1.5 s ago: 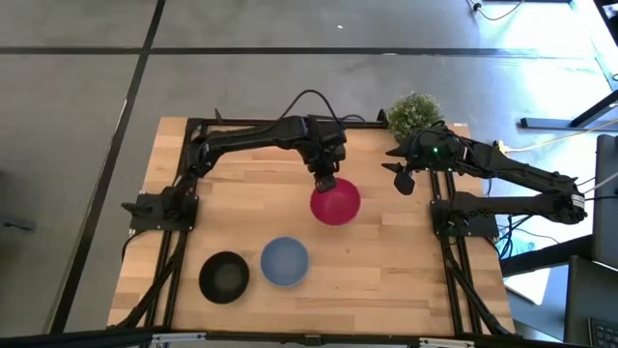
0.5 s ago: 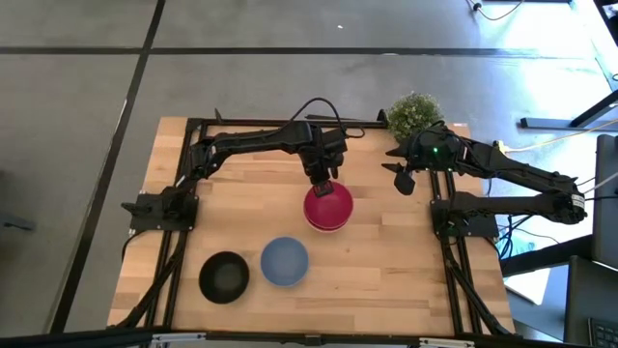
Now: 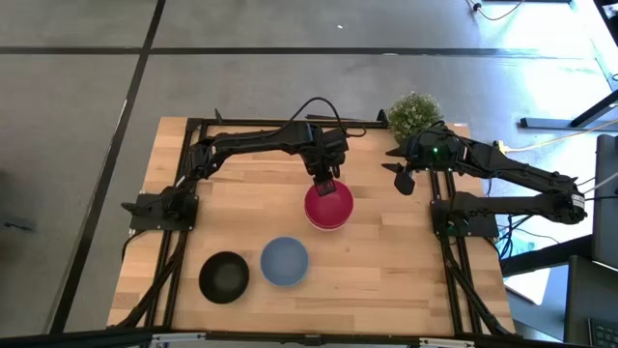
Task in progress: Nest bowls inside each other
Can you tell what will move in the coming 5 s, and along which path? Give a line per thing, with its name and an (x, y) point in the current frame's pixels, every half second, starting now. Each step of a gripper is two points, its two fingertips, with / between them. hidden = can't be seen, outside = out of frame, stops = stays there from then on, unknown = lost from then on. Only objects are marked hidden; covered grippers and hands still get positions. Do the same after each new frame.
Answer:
robot's left gripper: (325, 179)/(326, 183) (329, 173)/(331, 180) (342, 137)/(344, 145) (320, 133)/(321, 142) (296, 161)/(297, 168) (286, 206)/(284, 214) (270, 214)/(270, 220) (268, 219)/(268, 225) (267, 233)/(266, 240) (271, 234)/(271, 240) (279, 239)/(279, 245)
robot's right gripper: (382, 165)/(386, 155) (382, 165)/(386, 155) (382, 165)/(386, 154) (375, 164)/(377, 154) (374, 163)/(377, 153) (374, 160)/(377, 150) (373, 159)/(377, 151) (369, 158)/(373, 149) stops

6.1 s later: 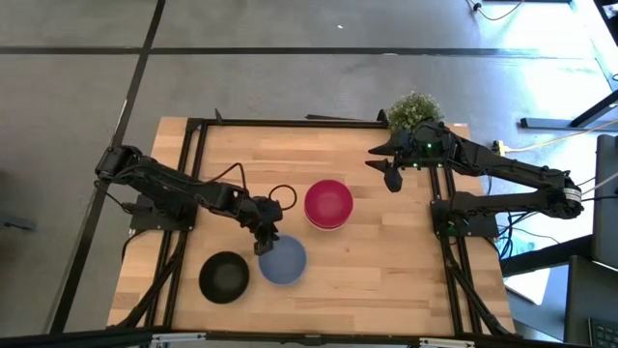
blue bowl: (282, 259) (280, 259) (278, 258) (284, 244) (298, 209) (316, 198) (323, 200) (326, 202) stops
robot's left gripper: (278, 232)/(279, 239) (274, 240)/(275, 246) (275, 240)/(275, 241) (284, 230)/(284, 230) (300, 185)/(300, 185) (314, 181)/(314, 181) (323, 181)/(323, 181) (328, 180)/(328, 180) (326, 184)/(326, 184) (329, 187)/(330, 188) (329, 184)/(330, 189)

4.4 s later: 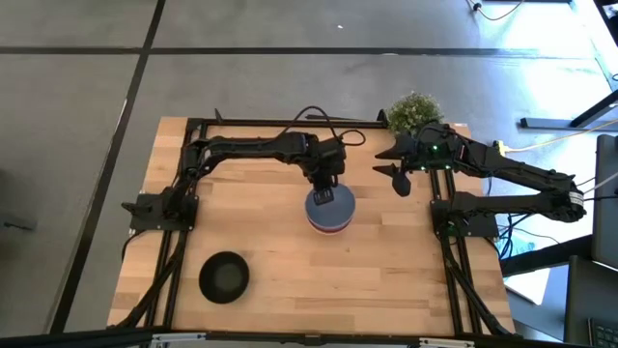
robot's left gripper: (329, 189)/(329, 189) (329, 182)/(330, 186) (329, 186)/(329, 191) (329, 185)/(330, 191) (328, 183)/(329, 188) (331, 179)/(333, 184) (334, 177)/(335, 182) (341, 177)/(342, 182) (330, 174)/(331, 180) (315, 157)/(317, 166) (290, 151)/(292, 160)
robot's right gripper: (373, 168)/(375, 158) (373, 169)/(375, 158) (373, 169)/(375, 158) (373, 169)/(375, 158) (374, 164)/(377, 153) (387, 132)/(392, 123) (393, 124)/(400, 115) stops

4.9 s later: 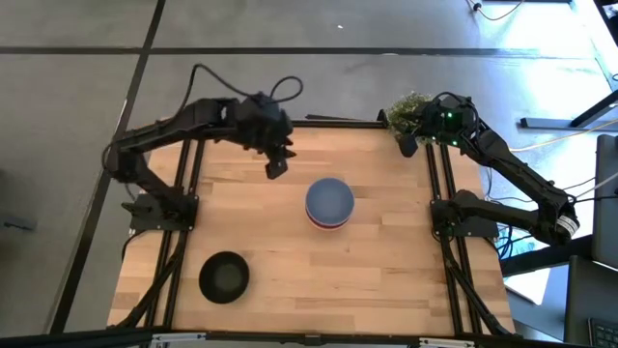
robot's left gripper: (292, 145)/(295, 155) (272, 165)/(275, 173) (267, 176)/(269, 185) (261, 189)/(263, 198) (241, 211)/(243, 219) (232, 235)/(233, 243) (218, 245)/(217, 255) (219, 248)/(218, 257) (221, 250)/(221, 258) stops
robot's right gripper: (393, 124)/(400, 115) (393, 124)/(400, 115) (392, 121)/(399, 114) (392, 121)/(399, 115) (387, 127)/(392, 121) stops

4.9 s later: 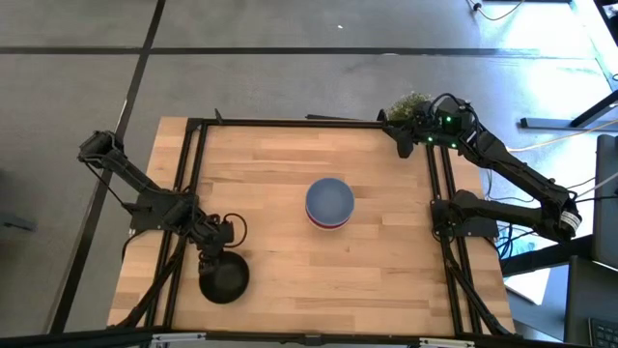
black bowl: (224, 277) (230, 270) (259, 243) (294, 210) (316, 187) (324, 195) (331, 196) (328, 202) stops
robot's left gripper: (223, 253)/(223, 257) (227, 249)/(227, 250) (257, 227)/(257, 227) (288, 188)/(288, 188) (311, 164)/(311, 164) (321, 174)/(321, 174) (327, 175)/(327, 175) (323, 182)/(323, 182) (326, 178)/(327, 183) (329, 176)/(330, 181) (335, 139)/(337, 145)
robot's right gripper: (383, 128)/(388, 122) (383, 128)/(388, 122) (383, 130)/(388, 124) (384, 135)/(389, 128) (386, 143)/(391, 136) stops

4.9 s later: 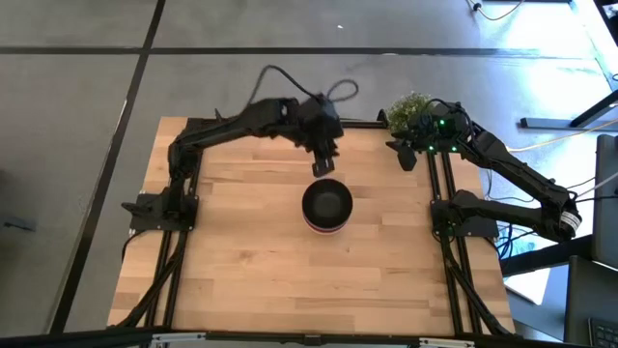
robot's left gripper: (336, 149)/(337, 155) (306, 111)/(308, 118) (285, 124)/(287, 131) (252, 138)/(255, 144) (244, 154)/(247, 158) (238, 159)/(241, 163) (235, 159)/(239, 163) stops
robot's right gripper: (387, 143)/(391, 136) (396, 141)/(400, 132) (410, 142)/(414, 133) (407, 148)/(411, 140) (399, 156)/(404, 148) (396, 156)/(401, 149) stops

